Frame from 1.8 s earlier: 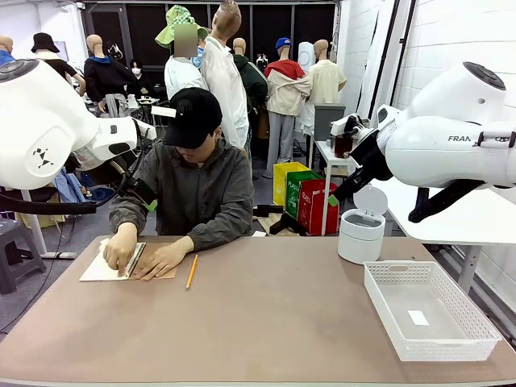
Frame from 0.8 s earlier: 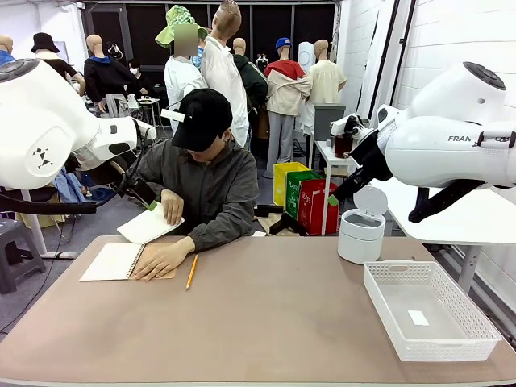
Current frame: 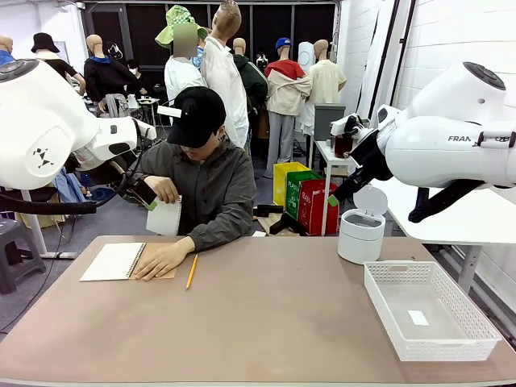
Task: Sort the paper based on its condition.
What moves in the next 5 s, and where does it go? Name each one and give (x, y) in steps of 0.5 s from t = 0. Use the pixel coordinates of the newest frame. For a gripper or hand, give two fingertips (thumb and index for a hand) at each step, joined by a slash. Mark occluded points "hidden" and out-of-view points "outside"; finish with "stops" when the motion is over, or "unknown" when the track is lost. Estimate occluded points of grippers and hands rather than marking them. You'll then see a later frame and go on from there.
white notebook page: (164, 215) (148, 223) (155, 223) (159, 221) (163, 221) (173, 218) (173, 214) (169, 213) (166, 209) (164, 206) (205, 239)
hand on the left: (177, 197)/(176, 202) (148, 214)/(147, 217) (164, 214)/(161, 220) (169, 213)/(166, 219) (176, 214)/(172, 219) (175, 211)/(173, 224) (170, 204)/(174, 218) (166, 199)/(175, 211) (163, 191)/(172, 204) (162, 191)/(166, 204) (159, 206)/(162, 216)

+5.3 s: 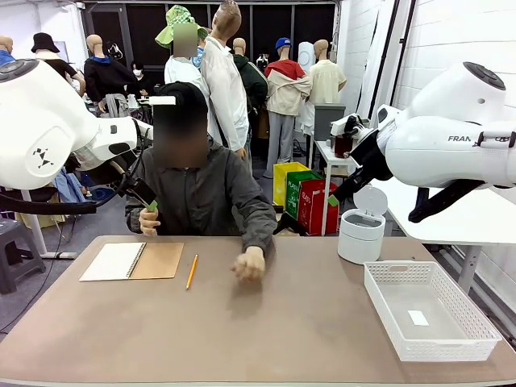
white notebook page: (246, 271) (267, 294) (271, 298) stops
orange pencil: (192, 272) (192, 272) (196, 267) (163, 234) (128, 215) (104, 234) (102, 248) (105, 249) stops
hand on the left: (156, 214)/(160, 223) (149, 212)/(150, 219) (149, 210)/(152, 217) (154, 217)/(158, 224) (129, 220)/(128, 227) (114, 244)/(112, 252) (120, 261)/(118, 268) stops
robot's right gripper: (353, 187)/(332, 202) (353, 187)/(332, 202) (353, 187)/(332, 202) (350, 189)/(329, 205) (325, 210)/(304, 229) (308, 240)/(289, 261) (308, 244)/(290, 266) (305, 248)/(287, 270) (286, 272)/(268, 293) (282, 270)/(265, 291) (278, 281)/(261, 302)

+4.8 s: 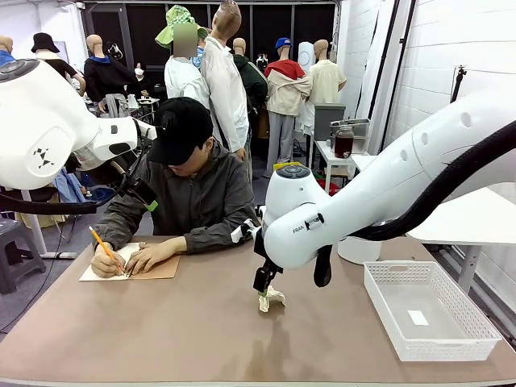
white notebook page: (271, 298) (271, 298) (271, 298) (271, 298) (271, 298) (273, 298) (273, 297) (293, 271) (314, 245) (328, 227) (330, 224)
hand on the left: (123, 264)/(120, 272) (120, 265)/(117, 272) (121, 265)/(118, 272) (122, 265)/(119, 272) (121, 264)/(117, 272) (119, 264)/(115, 272) (119, 265)/(115, 272) (118, 265)/(113, 272) stops
robot's right gripper: (278, 274)/(261, 295) (279, 287)/(263, 309) (279, 285)/(264, 307) (278, 284)/(264, 306) (278, 286)/(264, 307) (275, 291)/(266, 305) (271, 298)/(270, 300) (274, 287)/(274, 287) (305, 242)/(305, 243) (328, 227)/(328, 227) (327, 226)/(327, 226)

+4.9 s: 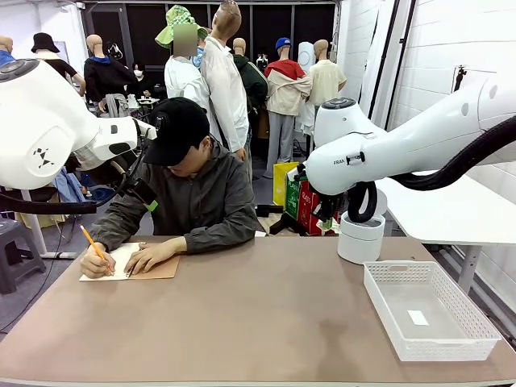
white notebook page: (329, 224) (335, 223) (346, 212) (355, 205) (359, 209) (361, 213) (361, 214) (362, 219) hidden hidden hidden
orange pencil: (98, 250) (97, 249) (95, 250) (93, 251) (93, 250) (92, 250) (91, 249) (88, 251) stops
robot's right gripper: (327, 226)/(327, 226) (335, 222)/(335, 223) (350, 211)/(350, 211) (354, 204)/(354, 204) (356, 210)/(356, 210) (358, 212)/(358, 212) (358, 213)/(358, 214) (361, 210)/(355, 216) (365, 202)/(350, 216) stops

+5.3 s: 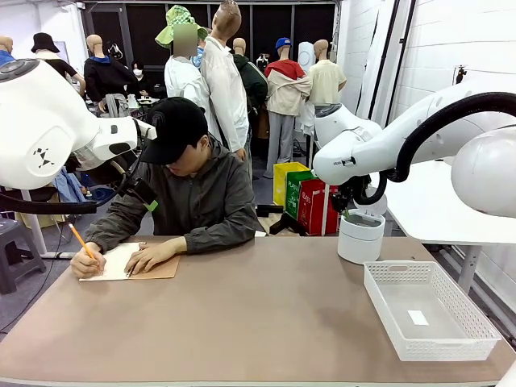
hand on the left: (104, 264)/(99, 271) (102, 265)/(97, 271) (100, 266)/(95, 271) (98, 267)/(93, 272) (98, 267)/(92, 272) (97, 266)/(92, 272) (97, 266)/(91, 272) stops
robot's right gripper: (364, 198)/(346, 215) (364, 198)/(346, 215) (350, 196)/(331, 211) (339, 197)/(320, 211) (320, 204)/(305, 220) (317, 199)/(305, 214) (315, 192)/(302, 206) stops

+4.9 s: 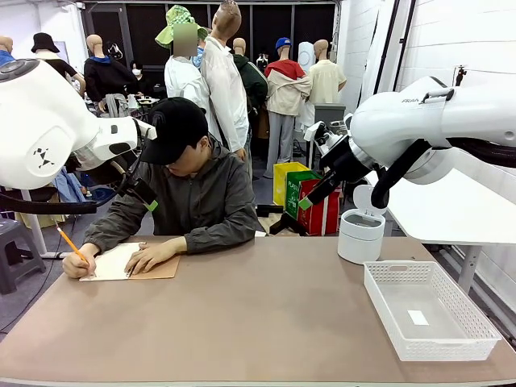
hand on the left: (93, 267)/(88, 273) (93, 267)/(87, 273) (92, 267)/(86, 273) (92, 267)/(86, 273) (89, 266)/(84, 271) (87, 267)/(81, 272) (88, 267)/(82, 273) (87, 267)/(82, 272) (86, 267)/(80, 272) stops

